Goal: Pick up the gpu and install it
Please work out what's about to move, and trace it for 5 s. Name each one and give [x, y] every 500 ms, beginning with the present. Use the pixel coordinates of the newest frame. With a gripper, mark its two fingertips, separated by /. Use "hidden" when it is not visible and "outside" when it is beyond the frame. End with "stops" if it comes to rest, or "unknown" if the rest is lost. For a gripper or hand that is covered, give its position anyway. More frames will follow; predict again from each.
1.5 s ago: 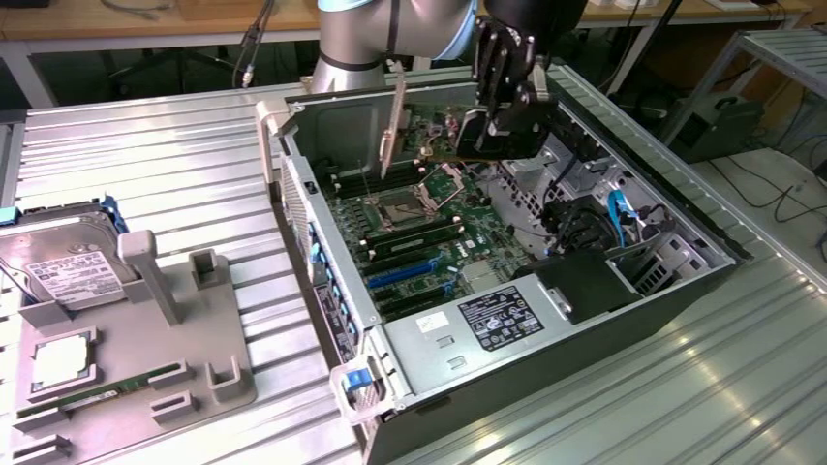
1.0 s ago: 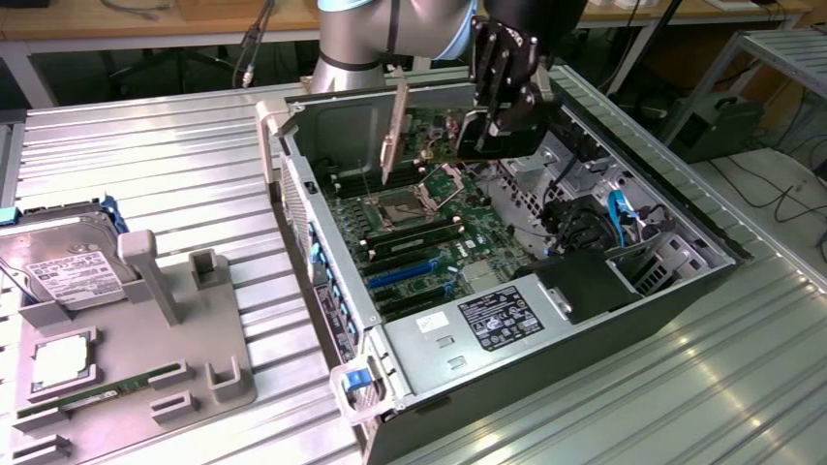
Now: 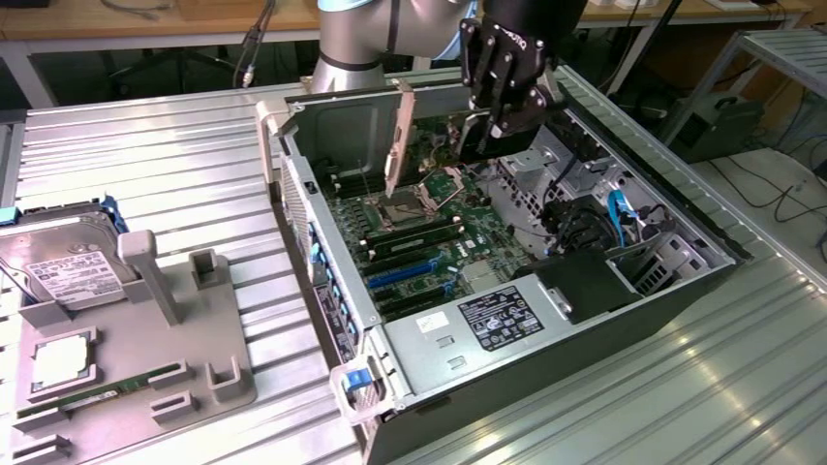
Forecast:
graphics card: [468, 138] [468, 141] [465, 145] [460, 151] [456, 158] [452, 165] [448, 170] [444, 175] [440, 180] [437, 185] [434, 191]
gripper: [477, 136]/[486, 148] [476, 137]/[486, 149] [475, 140]/[485, 152] [471, 149]/[481, 160] [468, 157]/[477, 168] [463, 163]/[472, 175] [461, 168]/[470, 180] [457, 171]/[466, 183] [453, 178]/[461, 190] [449, 181]/[457, 193] [447, 186]/[456, 197]

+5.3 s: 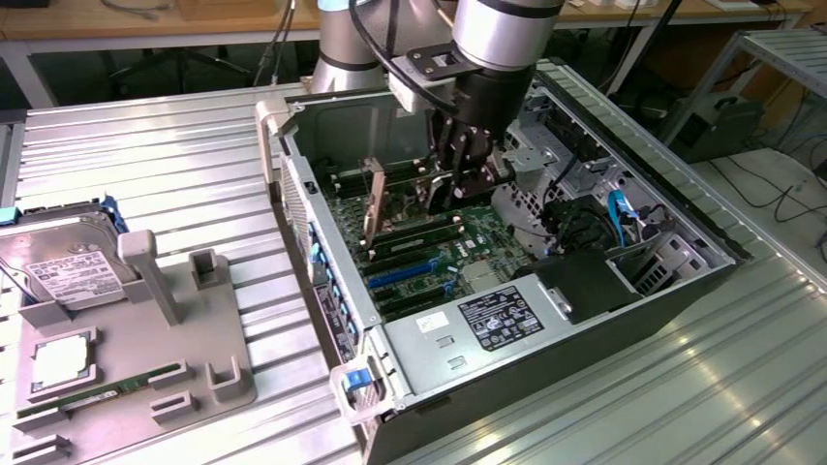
graphics card: [432, 195] [430, 201] [428, 206] [426, 209] [424, 214] [421, 218] [419, 222] [418, 226] [417, 230] [416, 234] [415, 239]
gripper: [444, 191]/[453, 202] [443, 197]/[451, 208] [439, 201]/[447, 212] [439, 203]/[447, 215] [439, 207]/[446, 218] [437, 210]/[444, 221] [429, 216]/[436, 227] [428, 220]/[435, 232] [429, 224]/[435, 236] [427, 228]/[433, 240] [427, 232]/[433, 244]

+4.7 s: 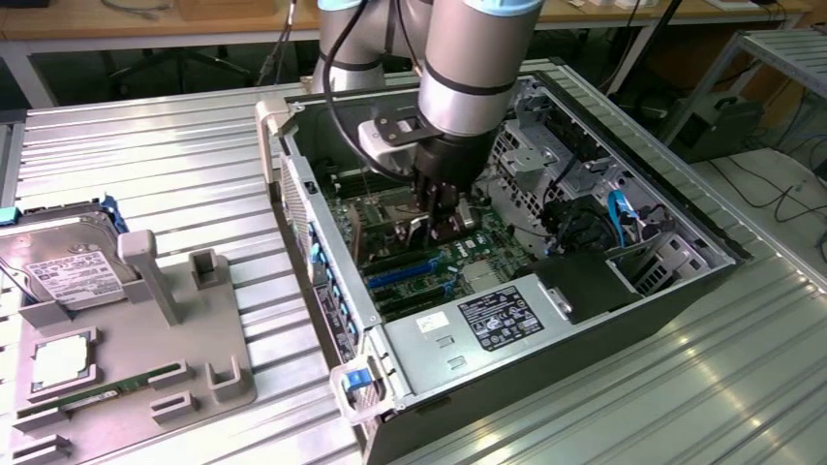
graphics card: [416, 236] [415, 242] [413, 247] [411, 249] [410, 251] [409, 253] stops
gripper: [426, 229]/[432, 240] [428, 235]/[434, 247] [426, 241]/[432, 253] [423, 243]/[429, 255] [422, 245]/[428, 257] [420, 247]/[426, 259] stops

